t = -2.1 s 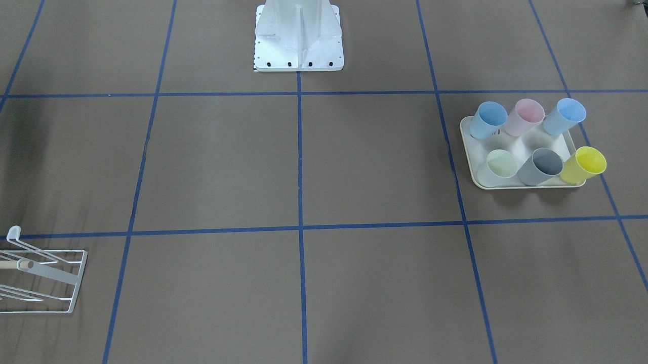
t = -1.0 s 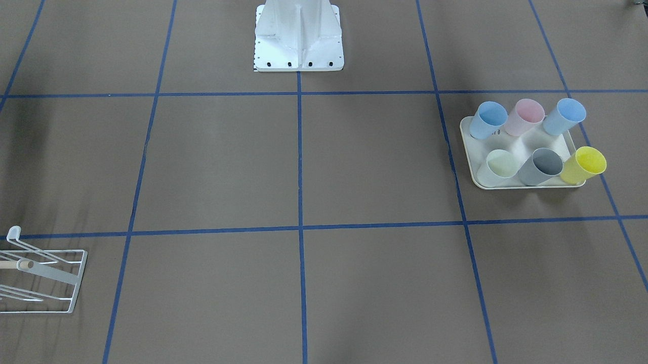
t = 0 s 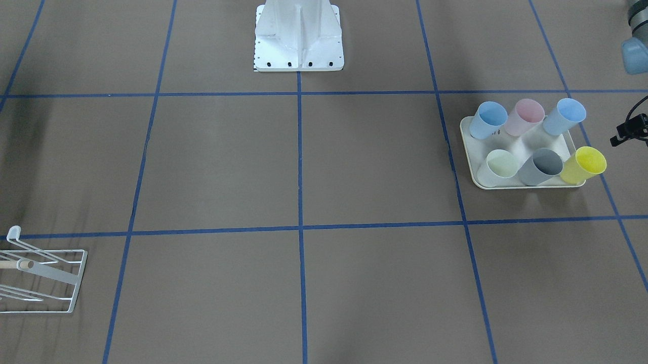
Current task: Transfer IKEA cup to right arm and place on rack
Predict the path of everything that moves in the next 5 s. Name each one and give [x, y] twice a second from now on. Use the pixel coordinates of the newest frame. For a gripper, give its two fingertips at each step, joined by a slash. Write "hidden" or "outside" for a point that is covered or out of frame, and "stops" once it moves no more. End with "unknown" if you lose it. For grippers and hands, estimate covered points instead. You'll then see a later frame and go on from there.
yellow cup: [583, 166] [583, 166] [583, 166] [581, 164] [588, 160] [607, 156] [608, 149] [591, 139] [527, 129] [452, 119] [395, 112]
robot's left gripper: [645, 145]/[612, 143] [639, 153]/[607, 151] [622, 163]/[591, 159] [599, 165]/[577, 161] [593, 165]/[592, 165] [622, 163]/[621, 163] [625, 155]/[624, 155] [605, 144]/[603, 144] [526, 129]/[525, 129] [440, 117]/[439, 117] [399, 117]/[398, 118]
robot's right gripper: outside outside outside outside outside outside outside [18, 170]/outside [71, 181]/[35, 193] [167, 177]/[129, 192] [252, 165]/[216, 181]

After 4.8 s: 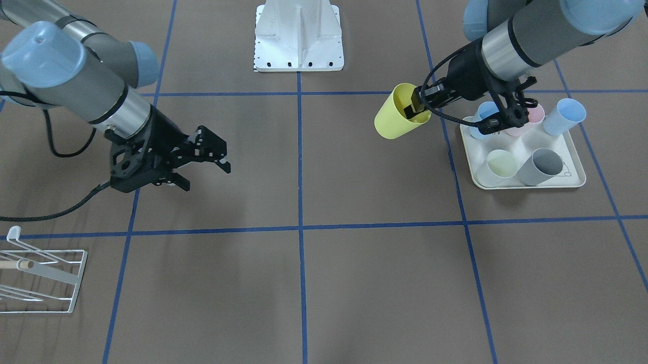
yellow cup: [401, 112] [382, 112] [364, 111] [350, 100] [342, 79] [340, 62] [338, 47] [335, 37] [329, 38] [325, 37] [322, 38]
robot's left gripper: [409, 114]/[408, 115] [387, 120]/[386, 120] [373, 116]/[372, 117] [347, 107]/[346, 107] [341, 83]/[340, 83] [337, 57]/[337, 57] [331, 35]/[331, 35] [324, 29]/[325, 30] [317, 30]/[317, 30] [312, 27]/[313, 28] [312, 28]/[313, 30]
robot's right gripper: [228, 170]/[191, 187] [281, 150]/[249, 166] [299, 132]/[270, 147] [305, 98]/[284, 123] [300, 66]/[287, 99] [295, 46]/[288, 86] [295, 27]/[292, 74] [304, 17]/[300, 69] [309, 15]/[304, 67] [312, 16]/[307, 64] [316, 22]/[311, 61]

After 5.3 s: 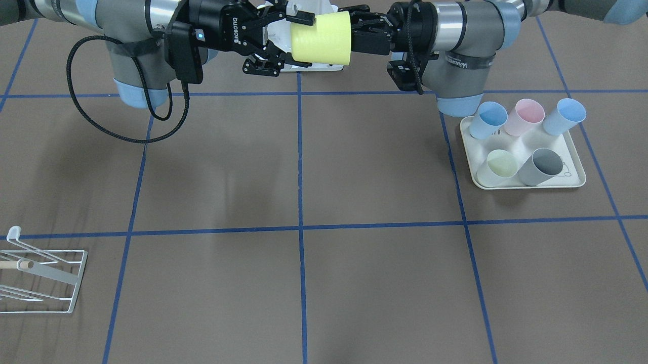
yellow cup: [321, 39] [265, 92] [203, 145] [65, 210] [45, 215] [30, 217] [15, 219] [20, 228] [27, 236] [30, 242] [30, 242]
robot's left gripper: [313, 25]/[316, 32] [337, 40]/[352, 45] [367, 82]/[383, 80] [376, 114]/[387, 112] [376, 121]/[387, 121] [375, 123]/[385, 124] [375, 124]/[384, 124] [374, 124]/[384, 124] [378, 127]/[387, 127] [432, 159]/[432, 156] [533, 184]/[523, 182]
robot's right gripper: [314, 23]/[310, 61] [293, 42]/[289, 79] [196, 132]/[185, 159] [64, 200]/[37, 215] [20, 205]/outside [12, 204]/outside [11, 209]/outside [9, 219]/outside [15, 225]/outside [26, 218]/outside [29, 216]/outside

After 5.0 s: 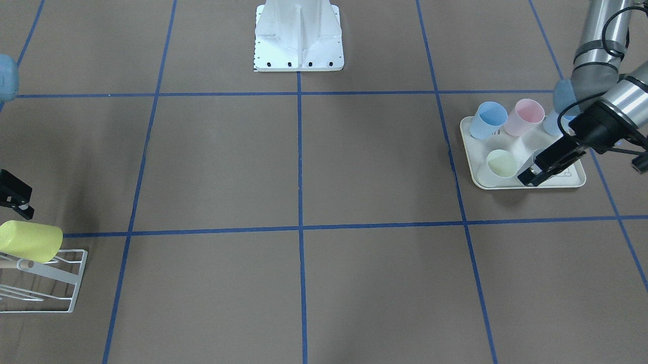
light blue cup: [564, 116] [564, 116] [564, 116] [564, 116] [564, 116] [564, 116] [563, 116] [567, 113] [574, 107] [541, 99] [454, 87]
robot's left gripper: [530, 184]/[520, 182] [592, 177]/[569, 176] [614, 146]/[586, 144] [611, 112]/[583, 112] [608, 106]/[579, 107] [595, 109]/[566, 109] [582, 115]/[562, 115] [573, 113]/[572, 113] [593, 107]/[592, 107] [567, 104]/[566, 104] [463, 104]/[462, 104]
robot's right gripper: [29, 216]/outside [30, 216]/outside [45, 210]/outside [56, 206]/[6, 216] [58, 205]/[8, 215] [58, 206]/[8, 215] [58, 206]/[8, 215] [58, 205]/[8, 215] [69, 201]/[21, 211] [113, 191]/[73, 199] [151, 153]/[125, 166]

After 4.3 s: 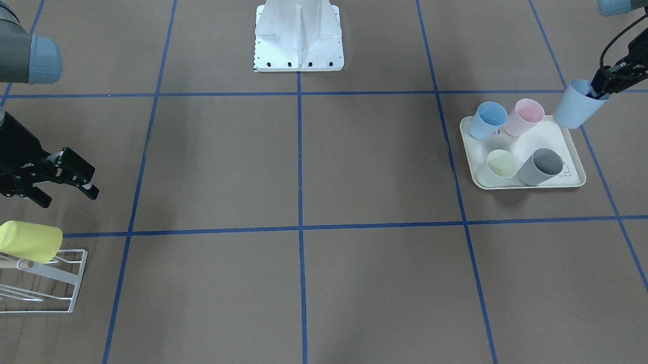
light blue cup: [578, 104] [491, 92] [404, 80] [335, 64] [325, 38] [327, 23] [324, 9] [319, 3] [317, 1] [308, 7] [253, 54]
robot's left gripper: [585, 104]/[584, 104] [513, 104]/[513, 104] [398, 96]/[397, 96] [329, 65]/[329, 65] [321, 38]/[321, 38] [324, 19]/[325, 19] [318, 1]/[319, 1] outside outside outside [348, 19]/[365, 15]
robot's right gripper: [94, 196]/[49, 204] [137, 174]/[106, 184] [166, 121]/[148, 140] [187, 76]/[178, 106] [228, 39]/[226, 74] [269, 0]/[269, 42] outside/[290, 30] outside/[297, 28] outside/[301, 25] outside/[305, 18] outside/[285, 25]

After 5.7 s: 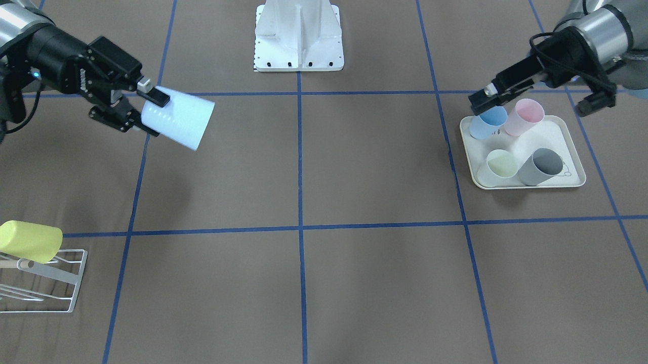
light blue cup: [179, 118] [98, 163] [17, 207] hidden hidden hidden hidden hidden [0, 231] [1, 235] [3, 240]
robot's left gripper: [469, 111]/[468, 102] [546, 150]/[533, 144] [601, 165]/[575, 161] [628, 165]/[594, 163] [627, 161]/[594, 158] [627, 160]/[593, 157] [627, 160]/[593, 157] [626, 160]/[592, 157] [625, 159]/[591, 156] [625, 156]/[592, 154] [617, 139]/[585, 138]
robot's right gripper: [166, 105]/[161, 131] [71, 184]/[48, 198] outside outside outside outside outside outside outside outside outside

